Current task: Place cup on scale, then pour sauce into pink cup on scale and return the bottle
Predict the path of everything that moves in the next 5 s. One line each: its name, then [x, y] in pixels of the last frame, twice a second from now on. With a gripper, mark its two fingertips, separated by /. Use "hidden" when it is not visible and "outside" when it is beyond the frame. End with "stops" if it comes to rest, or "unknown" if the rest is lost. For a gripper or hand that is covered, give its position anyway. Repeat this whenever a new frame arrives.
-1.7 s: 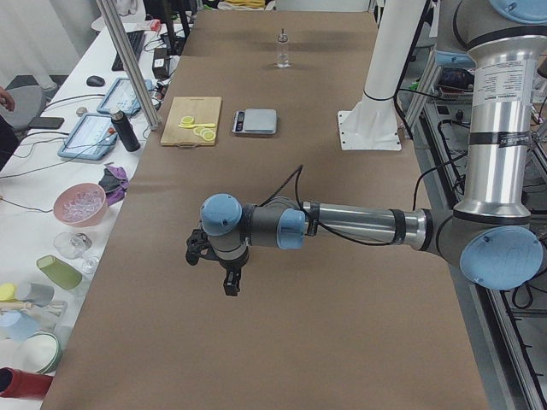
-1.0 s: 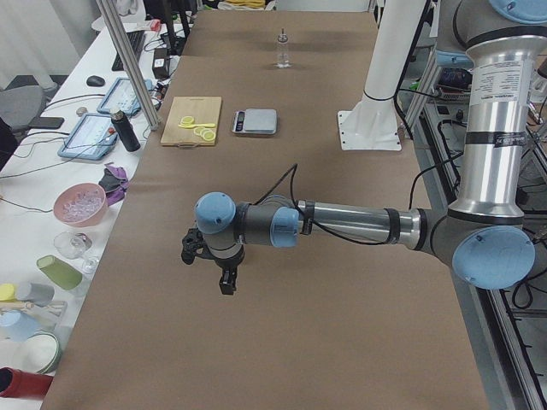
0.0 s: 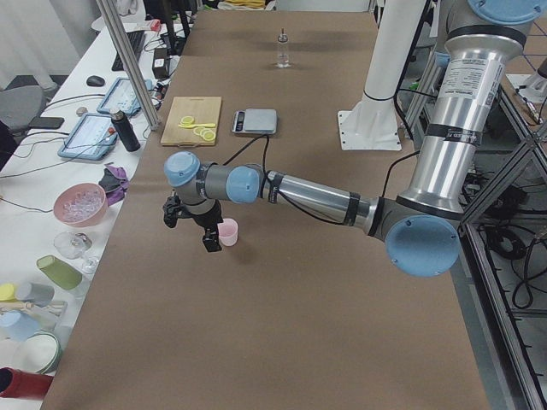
pink plastic cup: [228, 231] [228, 231] [228, 231] [228, 231] [228, 231] [228, 231] [228, 227] [235, 201] [242, 173] [250, 145] [250, 128]
robot's left gripper: [218, 251]/[220, 225] [222, 249]/[223, 226] [225, 246]/[226, 227] [227, 242]/[228, 233] [228, 242]/[229, 235] [228, 241]/[228, 238] [227, 235]/[227, 234] [228, 212]/[228, 212] [238, 177]/[238, 177] [251, 148]/[251, 147] [256, 129]/[256, 129]
robot's right gripper: [277, 2]/outside [277, 2]/outside [278, 4]/outside [277, 4]/outside [277, 5]/outside [282, 7]/outside [290, 10]/[285, 5] [291, 14]/[283, 10] [290, 18]/[279, 14] [291, 23]/[280, 21] [290, 29]/[279, 27]

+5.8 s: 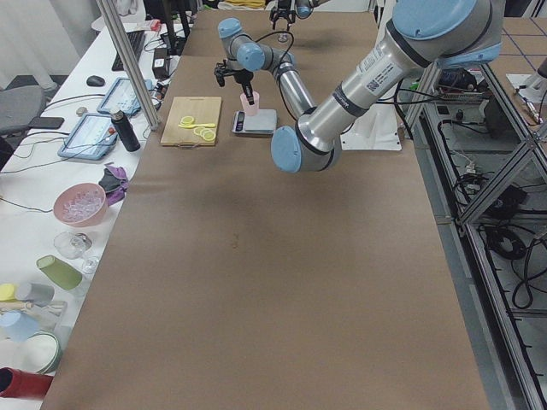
robot's left gripper: [251, 104]/[251, 103] [254, 103]/[254, 103] [257, 107]/[257, 107] [260, 109]/[259, 108] [260, 110]/[260, 108] [261, 110]/[257, 99] [258, 116]/[254, 102] [250, 133]/[249, 116] [238, 146]/[240, 127] [231, 175]/[235, 154] [223, 215]/[229, 192]
robot's right gripper: [286, 35]/[273, 33] [283, 40]/[270, 39] [288, 44]/[275, 43] [292, 46]/[278, 45] [292, 48]/[278, 47] [292, 50]/[277, 49] [292, 51]/[278, 50] [293, 53]/[278, 52] [293, 55]/[279, 53] stops

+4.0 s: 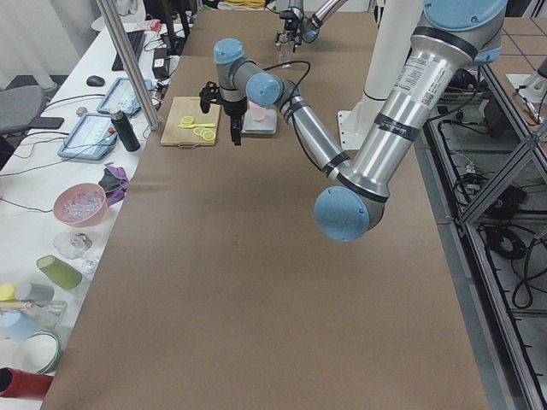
clear glass sauce bottle: [283, 50] [283, 50] [283, 50] [282, 50] [276, 50] [271, 50] [263, 48] [254, 46] [257, 50] [258, 53] [259, 55]
robot's left gripper: [238, 146]/[240, 127] [231, 174]/[235, 154] [223, 215]/[229, 192] [212, 260]/[221, 234] [204, 299]/[214, 270] [214, 322]/[225, 292] [229, 327]/[238, 296] [231, 325]/[240, 294] [231, 324]/[240, 293] [231, 324]/[240, 293] [232, 329]/[240, 297]
robot's right gripper: [293, 55]/[279, 53] [291, 56]/[279, 54] [289, 56]/[277, 55] [287, 56]/[276, 55] [286, 57]/[276, 55] [277, 56]/[267, 54] [262, 51]/[252, 48] [255, 53]/[245, 49] [257, 58]/[248, 53] [261, 64]/[252, 57] [262, 67]/[253, 60]

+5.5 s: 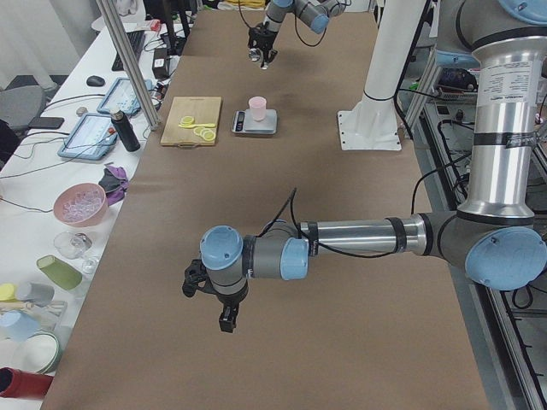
clear glass sauce bottle: [259, 57] [258, 60] [257, 64] [254, 69] [256, 72] [260, 74] [263, 75] [265, 77] [262, 75] [257, 73] [256, 75]
robot's right gripper: [261, 69]/[251, 61] [260, 70]/[250, 62] [260, 75]/[250, 66] [256, 81]/[246, 72] [257, 83]/[248, 74] [264, 88]/[254, 79] [269, 90]/[259, 82] [269, 87]/[259, 79] [264, 82]/[254, 74] [259, 80]/[249, 71] [258, 84]/[248, 75]

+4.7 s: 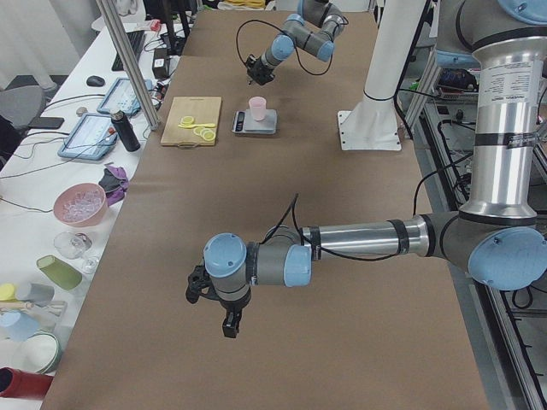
clear glass sauce bottle: [256, 73] [257, 76] [259, 79] [263, 80] [265, 82] [264, 84] [264, 83] [263, 78] [262, 74] [256, 66] [249, 57]
robot's left gripper: [235, 330]/[244, 298] [235, 330]/[243, 298] [235, 330]/[243, 298] [235, 330]/[243, 298] [235, 330]/[243, 297] [234, 329]/[243, 297] [234, 329]/[243, 297] [234, 328]/[243, 296] [234, 328]/[242, 296] [232, 327]/[241, 295] [223, 320]/[233, 289]
robot's right gripper: [258, 82]/[248, 73] [259, 85]/[249, 76] [262, 85]/[252, 77] [266, 86]/[255, 78] [268, 83]/[257, 76] [267, 84]/[257, 77] [267, 84]/[256, 77] [267, 84]/[256, 76] [265, 79]/[254, 71] [260, 78]/[250, 68] [252, 71]/[242, 61]

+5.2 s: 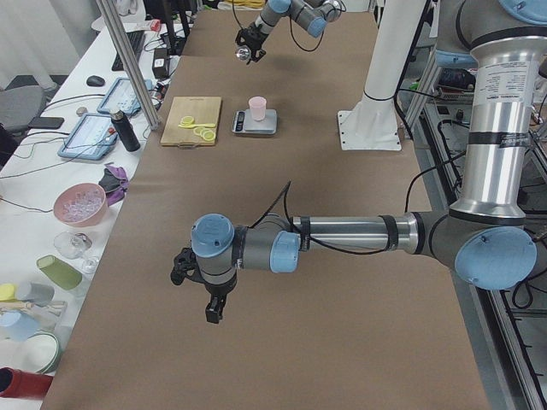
clear glass sauce bottle: [245, 52] [241, 45] [238, 40] [240, 38] [243, 36] [247, 38] [252, 40] [255, 41] [257, 44] stops
robot's left gripper: [219, 317]/[229, 286] [217, 315]/[226, 283] [215, 315]/[224, 284] [214, 312]/[223, 281] [216, 307]/[225, 276] stops
robot's right gripper: [246, 65]/[237, 56] [241, 54]/[231, 46] [236, 50]/[227, 43] [238, 46]/[230, 40] [246, 43]/[237, 39] [252, 43]/[243, 39] [255, 45]/[247, 42] [257, 47]/[248, 45] [258, 50]/[250, 48] [260, 53]/[252, 51] [260, 54]/[252, 52]

